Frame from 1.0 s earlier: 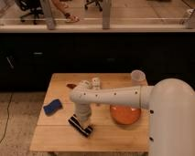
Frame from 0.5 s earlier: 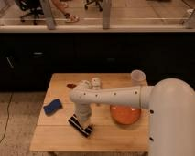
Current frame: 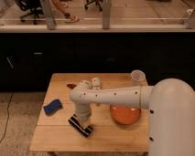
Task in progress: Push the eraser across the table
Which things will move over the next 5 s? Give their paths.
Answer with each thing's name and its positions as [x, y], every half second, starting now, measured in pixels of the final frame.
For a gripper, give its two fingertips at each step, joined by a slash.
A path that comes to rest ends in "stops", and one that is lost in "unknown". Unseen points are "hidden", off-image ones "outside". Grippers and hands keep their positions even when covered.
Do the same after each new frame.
black and white striped eraser: [80, 125] [80, 125] [78, 123] [75, 121] [77, 123] [79, 125] stops
robot's right gripper: [88, 131]/[78, 122] [86, 130]/[79, 124] [90, 132]/[76, 120] [90, 132]/[75, 120] [85, 129]/[80, 124] [83, 127]/[82, 126] [84, 127]/[83, 126] [87, 127]/[86, 126] [88, 127]/[87, 126] [89, 128]/[88, 127] [87, 129]/[86, 129]

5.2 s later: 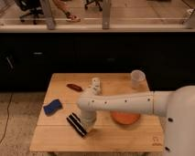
black and white striped eraser: [78, 125] [78, 124] [77, 124] [77, 124] [76, 124] [74, 123] [74, 123] [73, 123] [72, 122] [71, 121] [70, 121]
robot's right gripper: [86, 129]/[85, 129] [82, 128]/[81, 128] [82, 128]/[81, 127] [82, 128]/[81, 127] [80, 127]/[79, 126] [77, 126]/[76, 125] [76, 126]/[75, 125] [75, 125]/[74, 124] [74, 124]/[73, 124] [72, 124]/[71, 123] [71, 123]/[70, 123]

